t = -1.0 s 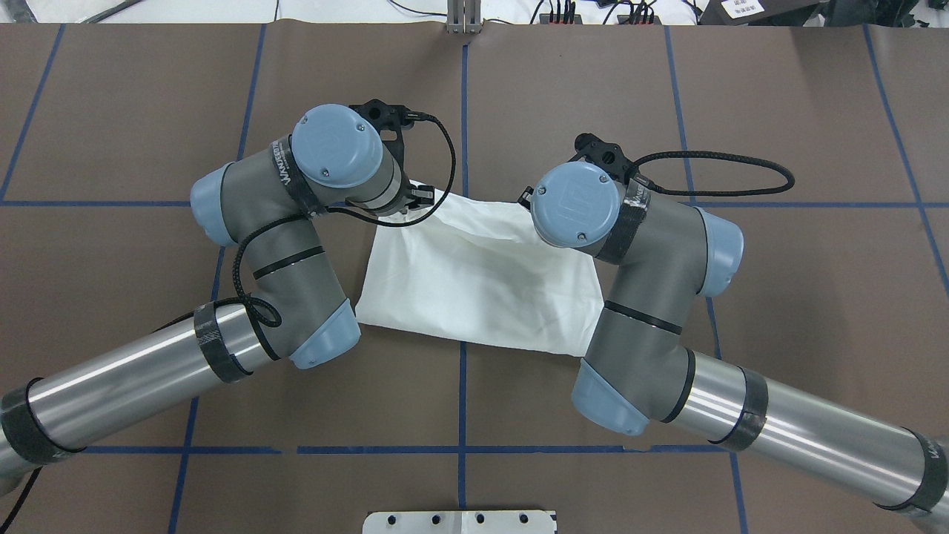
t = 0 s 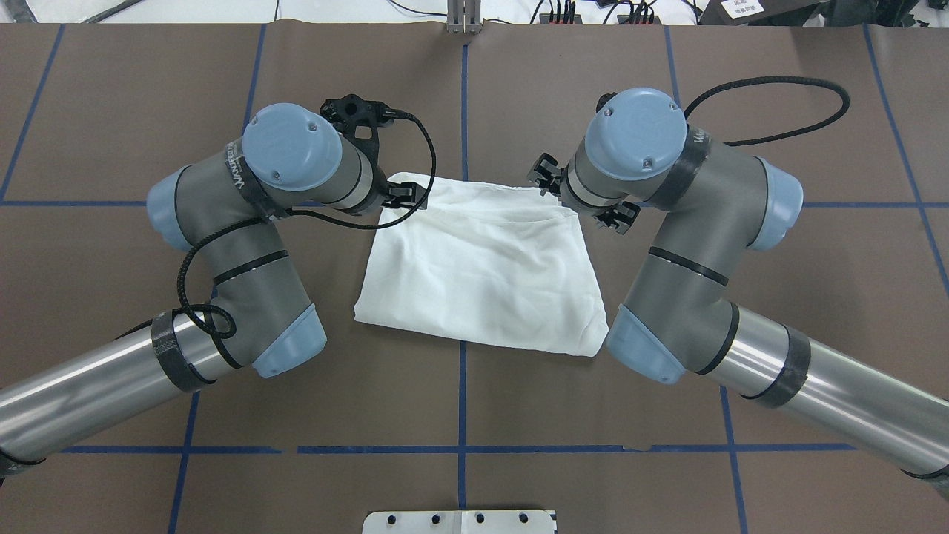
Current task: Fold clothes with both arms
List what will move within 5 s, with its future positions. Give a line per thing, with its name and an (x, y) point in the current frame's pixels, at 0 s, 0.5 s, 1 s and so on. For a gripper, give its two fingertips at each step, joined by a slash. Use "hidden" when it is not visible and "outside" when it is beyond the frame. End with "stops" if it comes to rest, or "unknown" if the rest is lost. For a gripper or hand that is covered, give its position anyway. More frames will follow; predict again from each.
robot's left gripper: (358, 212)/(412, 218) (367, 217)/(418, 223) (365, 161)/(416, 166) (353, 131)/(405, 138) (289, 129)/(340, 143) (261, 131)/(311, 149) (260, 131)/(310, 149) (261, 127)/(311, 145) (180, 125)/(232, 152) outside/(48, 142) outside
robot's right gripper: (553, 194)/(604, 223) (555, 198)/(607, 226) (553, 202)/(606, 230) (547, 207)/(600, 233) (518, 200)/(570, 220) (490, 202)/(540, 219) (481, 223)/(533, 234) (515, 207)/(568, 209) (641, 172)/(697, 164) (797, 211)/(855, 196) (946, 257)/outside

